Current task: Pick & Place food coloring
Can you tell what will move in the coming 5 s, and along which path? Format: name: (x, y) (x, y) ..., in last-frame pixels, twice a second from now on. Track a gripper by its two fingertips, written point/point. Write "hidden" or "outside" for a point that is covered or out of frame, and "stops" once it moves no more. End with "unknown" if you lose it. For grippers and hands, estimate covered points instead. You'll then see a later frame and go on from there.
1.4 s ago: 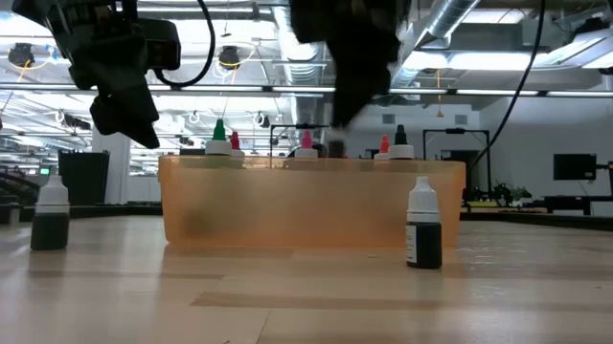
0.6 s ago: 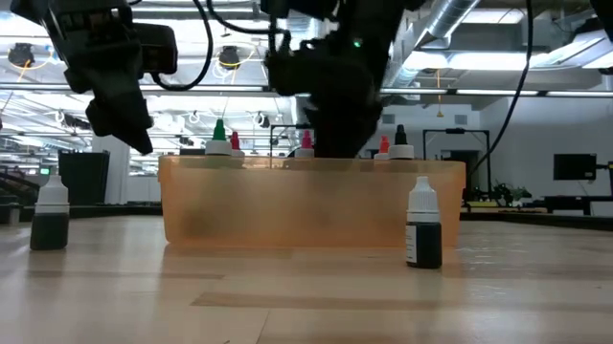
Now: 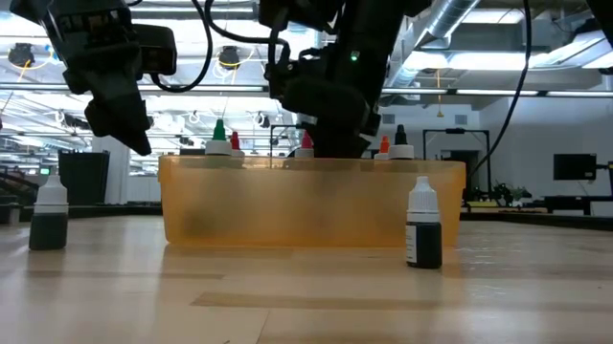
robot's left gripper: (150, 153)/(147, 130) (150, 153)/(148, 130) (150, 153)/(148, 130) (146, 153)/(141, 129) (142, 141)/(130, 112) (127, 44)/outside (104, 29)/outside (85, 32)/outside (84, 30)/outside (78, 29)/outside (78, 29)/outside
robot's right gripper: (318, 199)/(320, 197) (317, 200)/(322, 197) (323, 144)/(328, 148) (365, 90)/(362, 100) (442, 12)/(421, 46) (417, 76)/(408, 99) (424, 160)/(418, 165) (413, 195)/(411, 195) (409, 200)/(408, 200) (416, 223)/(415, 220) (405, 221)/(405, 219)

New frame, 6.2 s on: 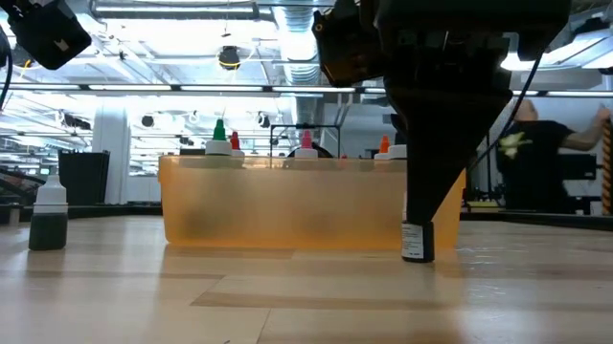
dark dropper bottle with white label: (418, 223) (419, 223) (412, 215) (366, 149) (327, 57) (319, 19) (331, 66) (366, 121) (384, 164) hidden hidden
robot's right gripper: (415, 223)/(414, 221) (412, 222)/(411, 221) (410, 220)/(411, 220) (363, 148)/(366, 154) (322, 24)/(327, 38) (319, 0)/(324, 16) (327, 64)/(332, 70) (367, 119)/(370, 121) (386, 158)/(389, 157) (378, 208)/(381, 205) (369, 215)/(373, 213)

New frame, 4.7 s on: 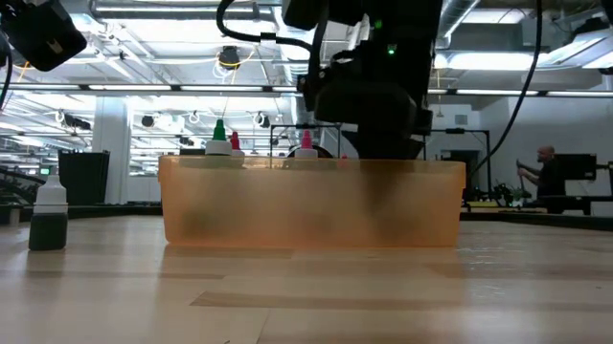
robot's left gripper: (66, 28)/outside (66, 27)/outside (67, 27)/outside (67, 28)/outside (74, 29)/outside (76, 30)/outside (76, 29)/outside (76, 29)/outside (76, 30)/outside (80, 5)/outside outside
robot's right gripper: (371, 214)/(374, 212) (370, 215)/(374, 213) (373, 218)/(379, 214) (378, 220)/(386, 214) (381, 221)/(388, 215) (365, 187)/(373, 186) (355, 123)/(364, 130) (355, 96)/(363, 106) (358, 31)/(361, 39) outside (381, 16)/(380, 23)

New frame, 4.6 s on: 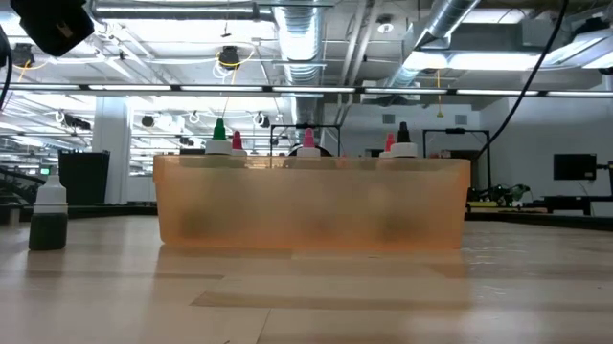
robot's left gripper: outside outside outside outside outside outside (29, 48)/outside (45, 66)/(70, 7) (14, 101)/(54, 62) (22, 116)/(60, 85) (34, 112)/(71, 78)
robot's right gripper: outside (387, 11)/(387, 19) (420, 23)/(418, 32) (434, 27)/(431, 36) (445, 35)/(442, 43) stops

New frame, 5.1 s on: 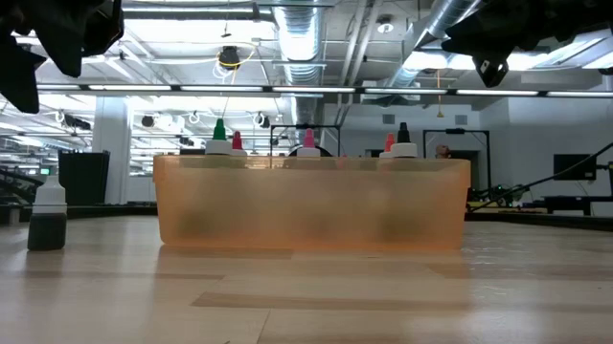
dark green dropper bottle with white cap: (50, 215) (50, 215) (50, 215) (50, 215) (50, 215) (50, 215) (50, 215) (51, 215) (57, 215) (78, 187) (121, 121)
robot's left gripper: (33, 111)/(72, 77) (45, 131)/(92, 101) (14, 145)/(56, 127) (22, 146)/(65, 128) (32, 155)/(77, 139) (18, 205)/(63, 201) (21, 212)/(56, 211) (35, 211)/(53, 210) (40, 210)/(49, 210) (41, 209)/(51, 209) (49, 149)/(57, 149)

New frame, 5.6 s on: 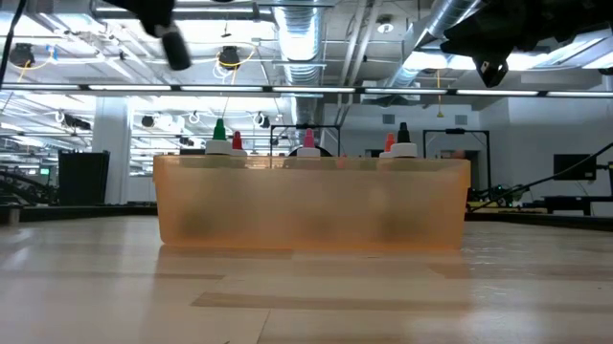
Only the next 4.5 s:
dark green dropper bottle with white cap: (171, 41) (211, 83) (251, 124) (275, 149) hidden hidden hidden hidden hidden hidden
robot's left gripper: (149, 36)/(155, 30) (236, 43)/(242, 37) (256, 117)/(262, 113) (261, 163)/(266, 161) (260, 175)/(263, 175) (256, 173)/(259, 173) (252, 171)/(256, 171) (251, 172)/(258, 171) (265, 147)/(273, 146) (283, 36)/(290, 32)
robot's right gripper: (442, 39)/(440, 47) (442, 39)/(440, 47) (443, 42)/(440, 50) (443, 43)/(441, 51) (443, 43)/(441, 51) (444, 44)/(441, 52) (444, 44)/(441, 52) (444, 44)/(441, 52) (444, 44)/(441, 52) (447, 52)/(444, 60)

